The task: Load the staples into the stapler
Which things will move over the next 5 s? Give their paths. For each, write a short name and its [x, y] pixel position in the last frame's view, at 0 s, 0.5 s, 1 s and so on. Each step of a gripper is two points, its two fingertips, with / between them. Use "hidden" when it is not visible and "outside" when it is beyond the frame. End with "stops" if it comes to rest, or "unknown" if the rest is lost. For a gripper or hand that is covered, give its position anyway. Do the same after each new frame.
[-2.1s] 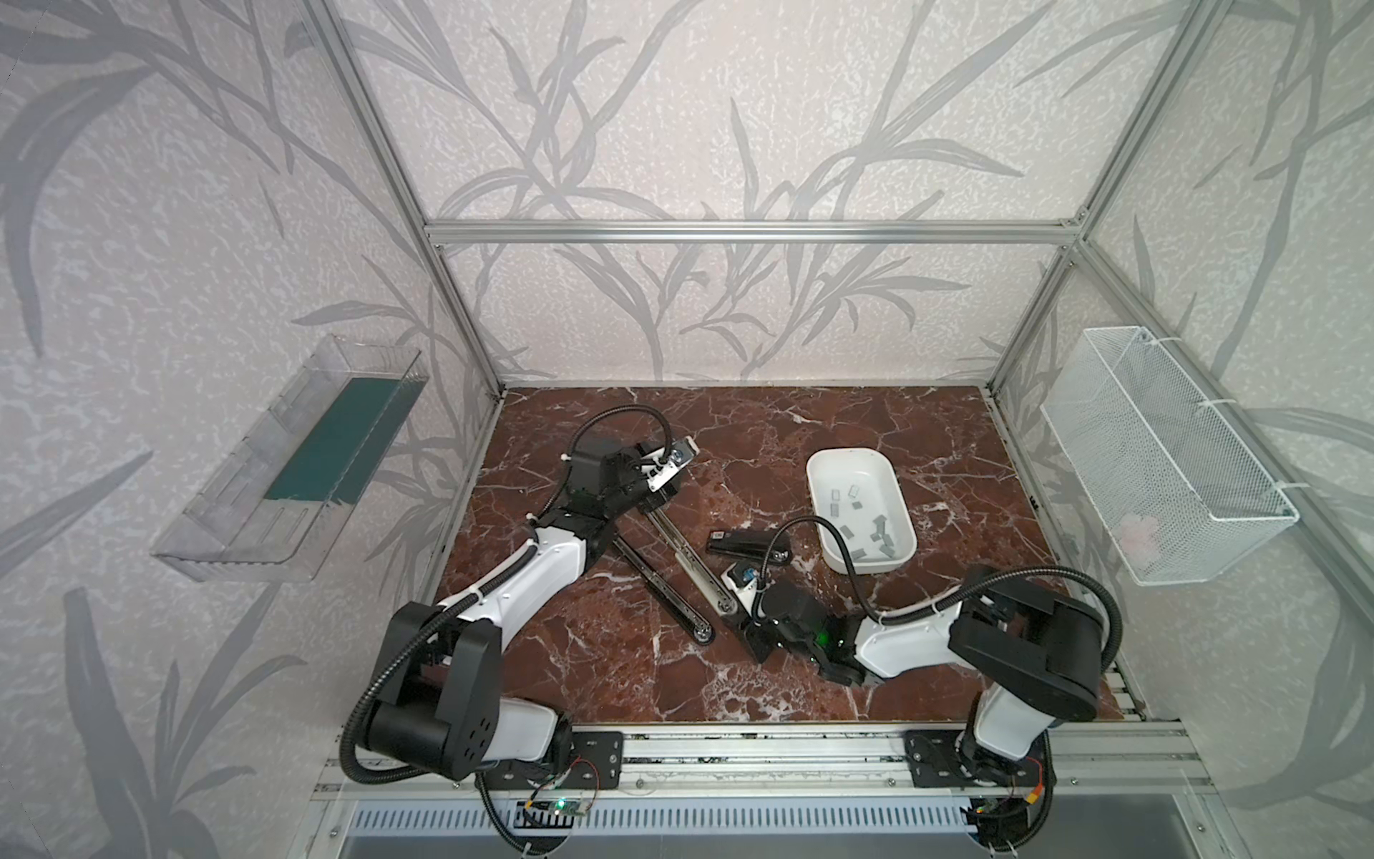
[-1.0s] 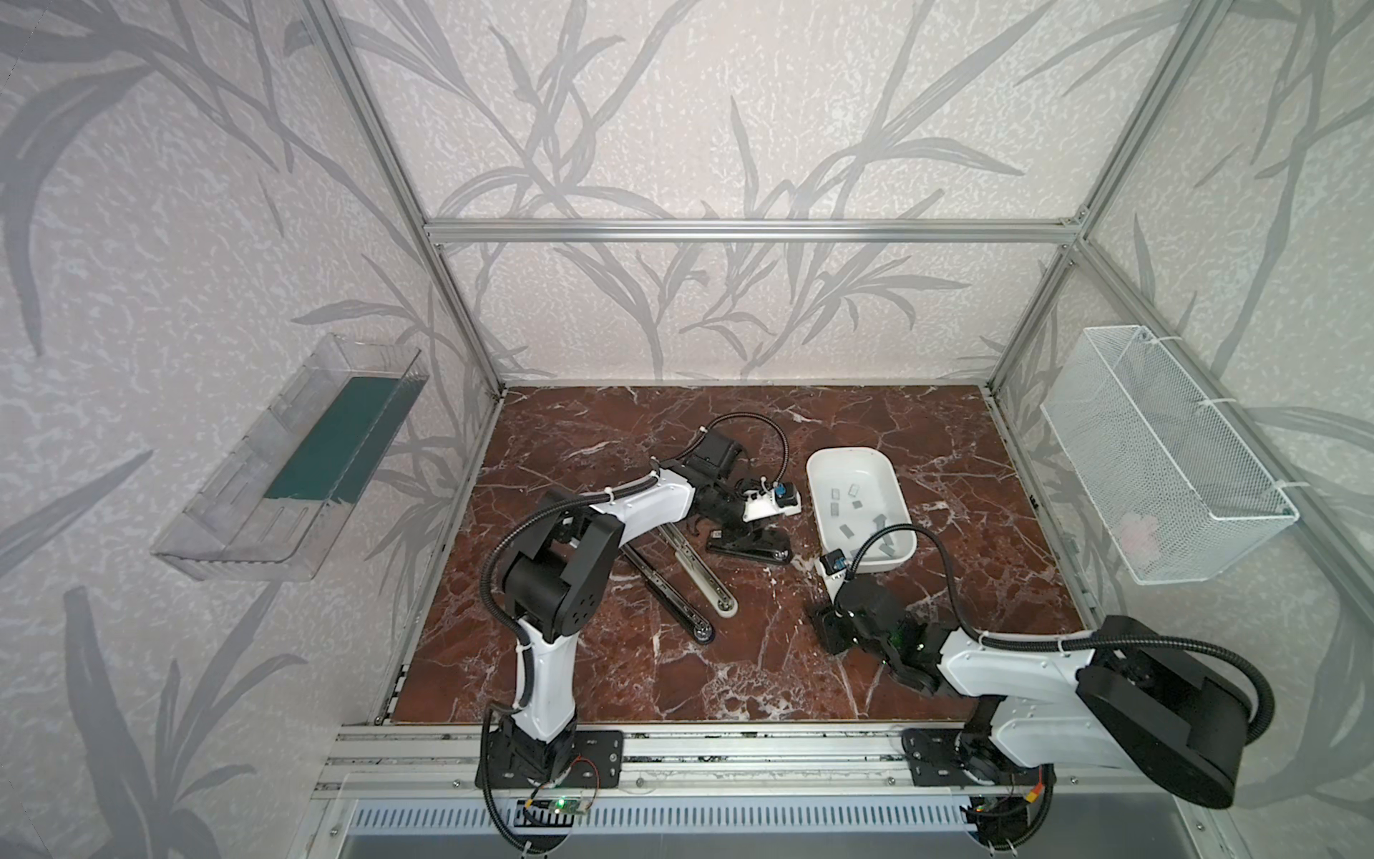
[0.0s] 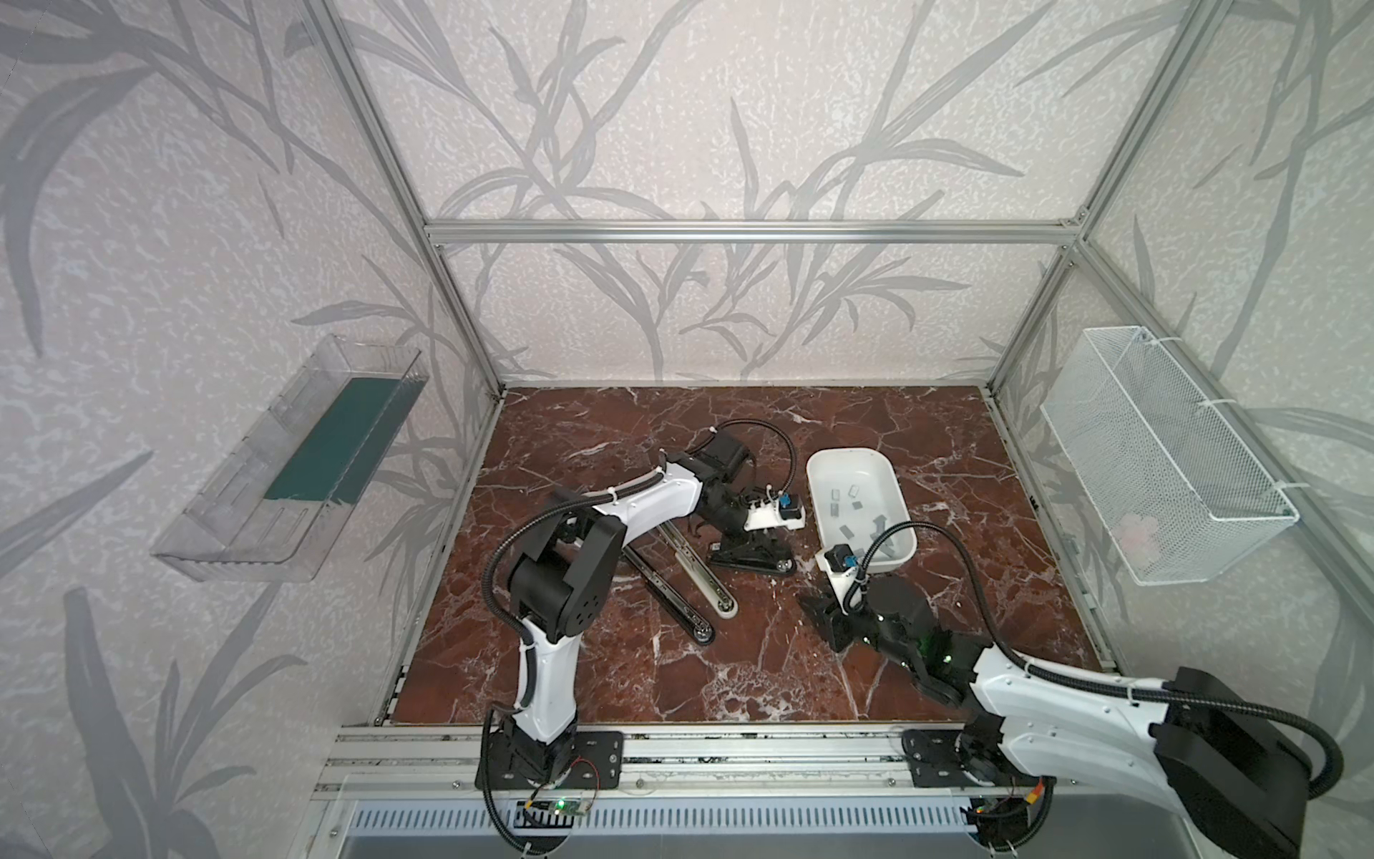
black stapler: [751, 554] [748, 565] [749, 569] [748, 573] [746, 573] [749, 566] [760, 568] [769, 575] [779, 583] stops
robot's left gripper: [781, 546]/[780, 557] [777, 553]/[775, 565] [779, 561]/[776, 575] [777, 570]/[774, 583] [761, 550]/[758, 563] [729, 517]/[728, 530] [714, 478]/[719, 493] [729, 482]/[737, 505] [771, 552]/[776, 579] [773, 552]/[780, 583] [778, 560]/[783, 585]
robot's right gripper: [797, 596]/[814, 583] [792, 596]/[806, 579] [775, 591]/[786, 573] [771, 589]/[775, 581] [772, 600]/[776, 593] [784, 606]/[789, 599] [778, 625]/[782, 618] [781, 601]/[786, 597] stops

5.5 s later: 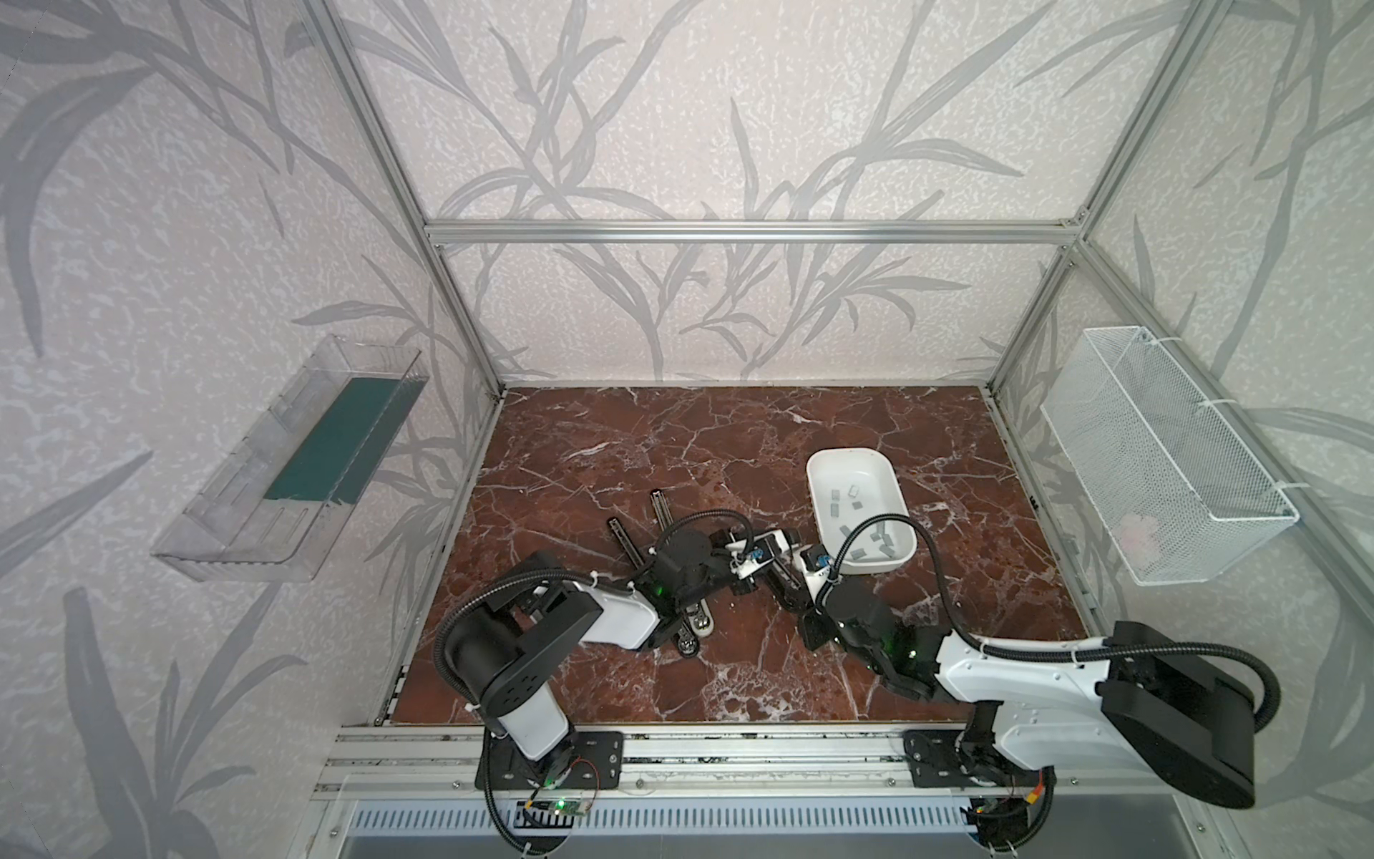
black stapler: [786, 580] [766, 578] [747, 576] [731, 557] stops
robot's left gripper: [775, 528]/[782, 544] [742, 472]/[756, 487] [717, 462]/[733, 474] [701, 417]/[734, 434] [665, 443]/[704, 456] [611, 466]/[652, 467] [601, 472]/[642, 471] [606, 478]/[647, 480] stops
robot's right gripper: [785, 594]/[791, 590] [782, 604]/[788, 600] [773, 620]/[778, 615] [758, 604]/[764, 600] [747, 579]/[774, 563] [772, 583]/[788, 577] [754, 589]/[768, 584] [818, 492]/[847, 492] [839, 481]/[857, 484] stops

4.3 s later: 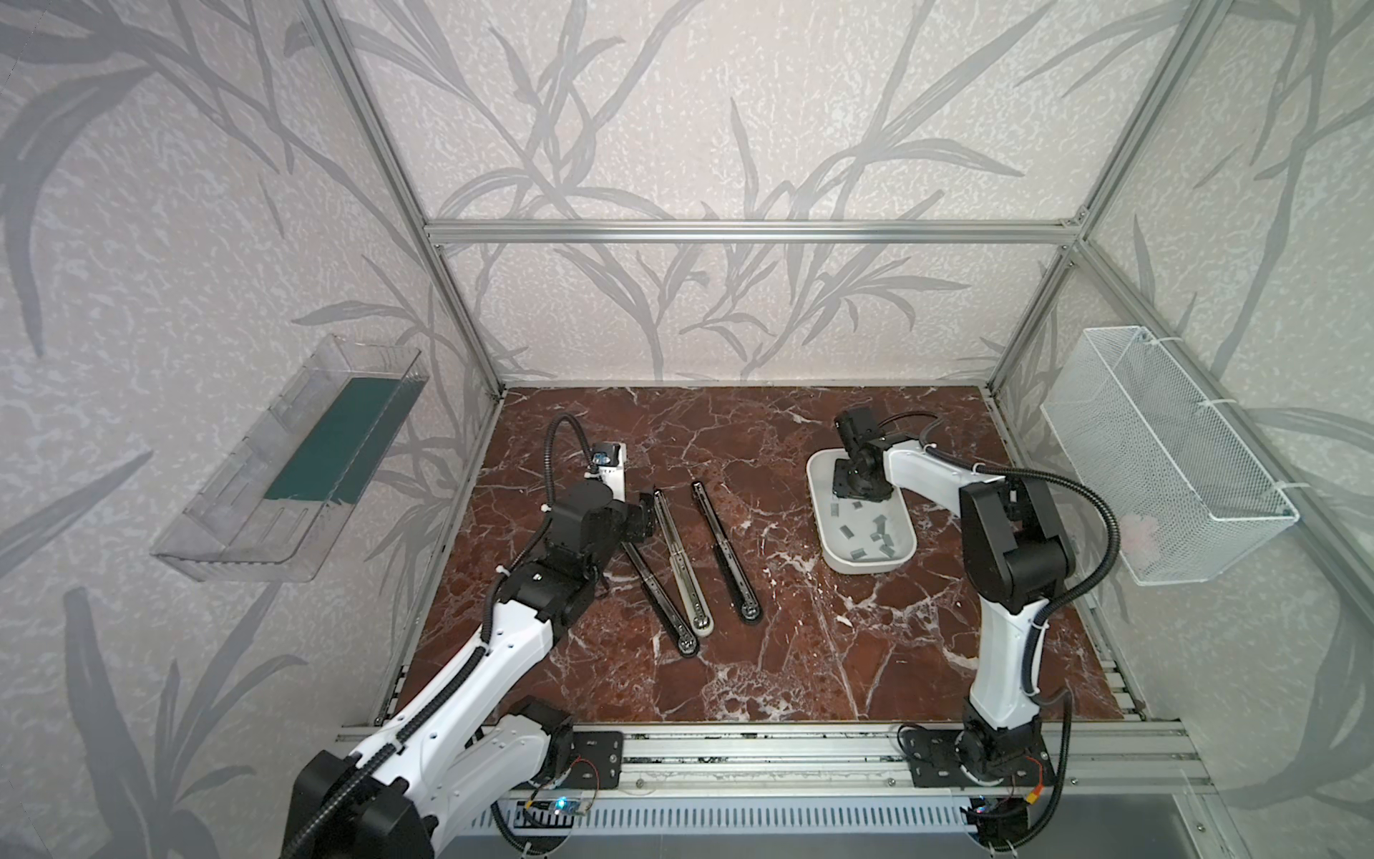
robot's left gripper: [612, 481]/[652, 485] [613, 481]/[652, 485] [613, 480]/[653, 484] [613, 481]/[653, 485] [613, 482]/[653, 485] [612, 507]/[649, 506] [590, 566]/[627, 560] stops
robot's right gripper: [843, 486]/[861, 489] [848, 484]/[862, 487] [846, 481]/[855, 484] [849, 484]/[854, 486] [848, 491]/[852, 491] [800, 500]/[804, 498] [740, 571]/[744, 567] stops

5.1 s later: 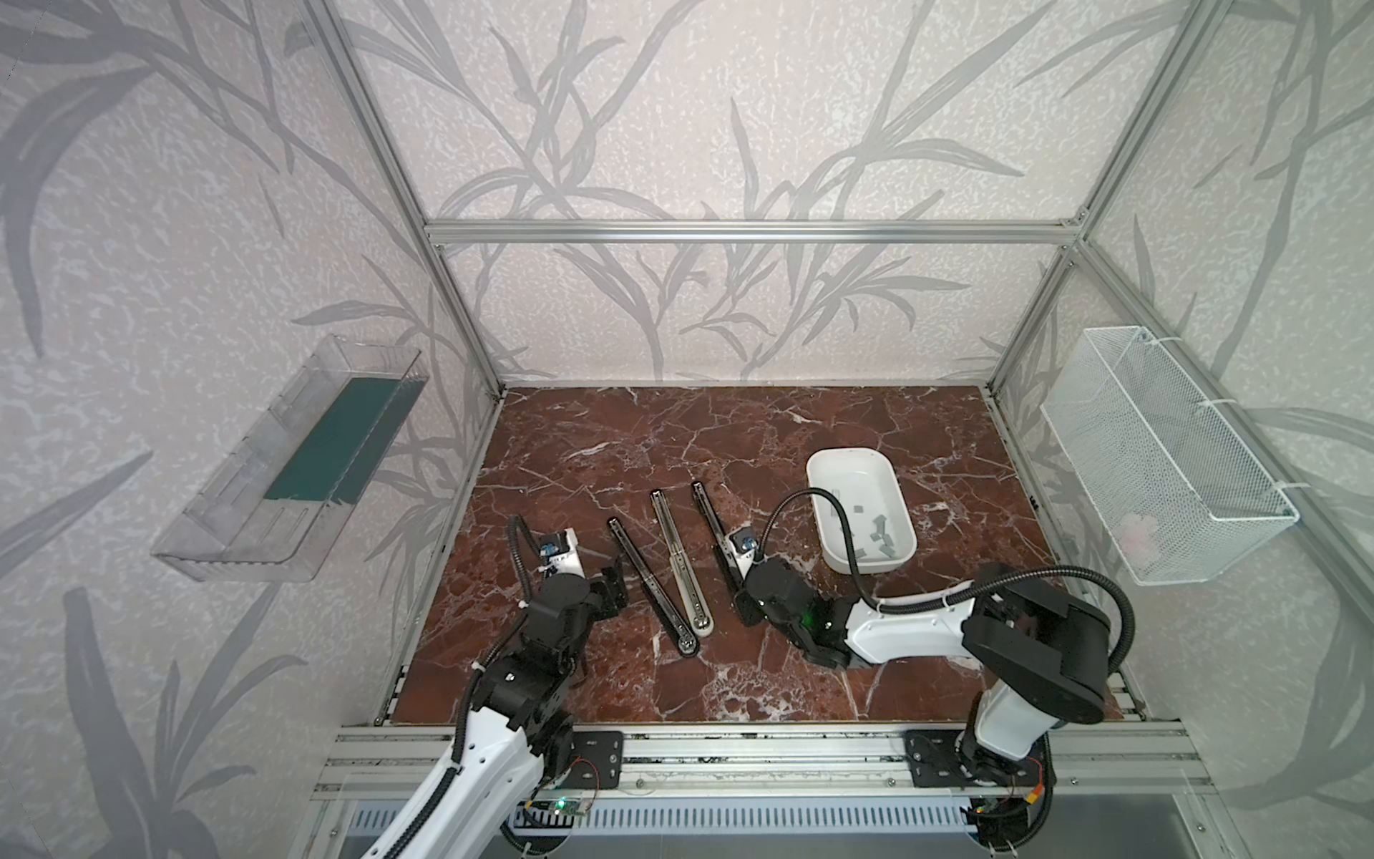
robot's right gripper: [733, 567]/[737, 565] [735, 571]/[739, 568] [736, 574]/[740, 572] [734, 575]/[739, 572] [736, 579]/[740, 576] [736, 579]/[741, 577] [738, 584]/[742, 581] [741, 591]/[745, 589] [742, 597]/[754, 589] [812, 490]/[832, 487] [840, 462]/[857, 463]

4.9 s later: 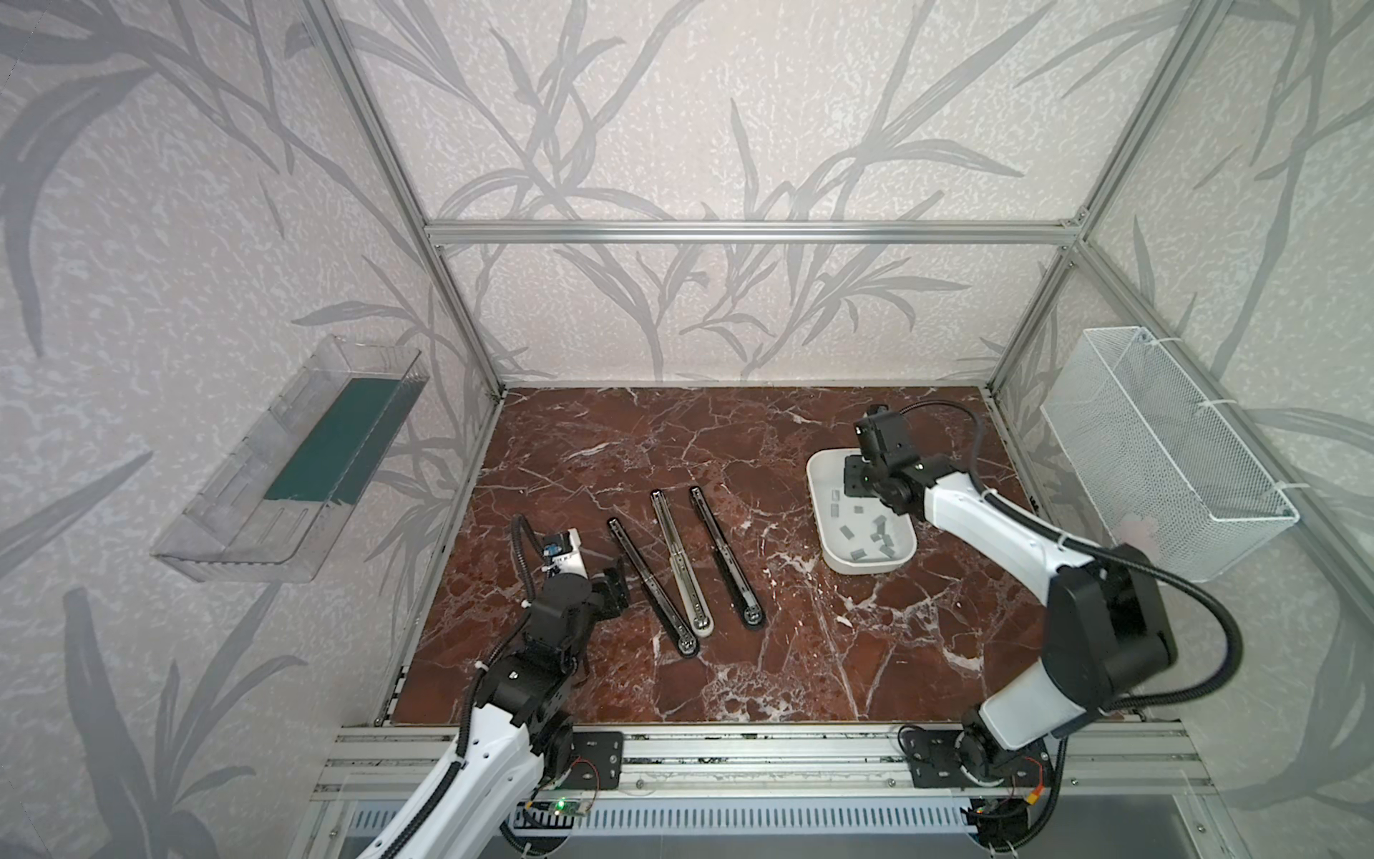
robot's right gripper: [852, 470]/[870, 471] [829, 480]/[845, 480] [828, 486]/[841, 486] [831, 488]/[838, 488] [831, 490]/[839, 490] [832, 492]/[837, 492] [794, 477]/[799, 475] [729, 581]/[733, 578] [689, 598]/[694, 596] stops

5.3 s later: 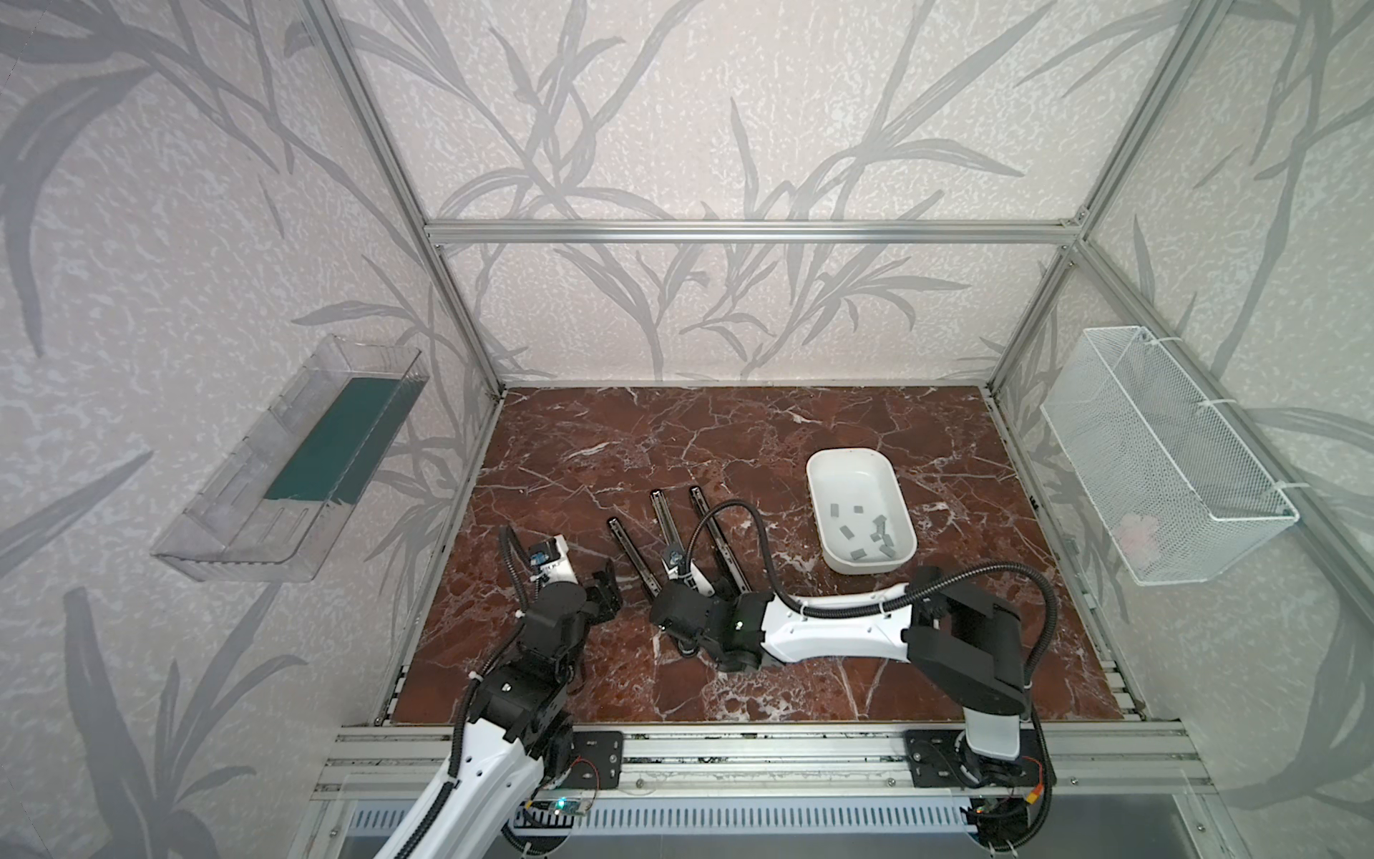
robot's right gripper: [685, 594]/[690, 591] [686, 593]/[690, 591] [688, 592]/[692, 589] [687, 594]/[692, 591] [688, 594]/[692, 592] [688, 597]/[692, 595] [693, 601]/[698, 598] [700, 606]/[707, 603] [708, 613]/[719, 608] [738, 553]/[754, 547] [862, 479]/[880, 479]

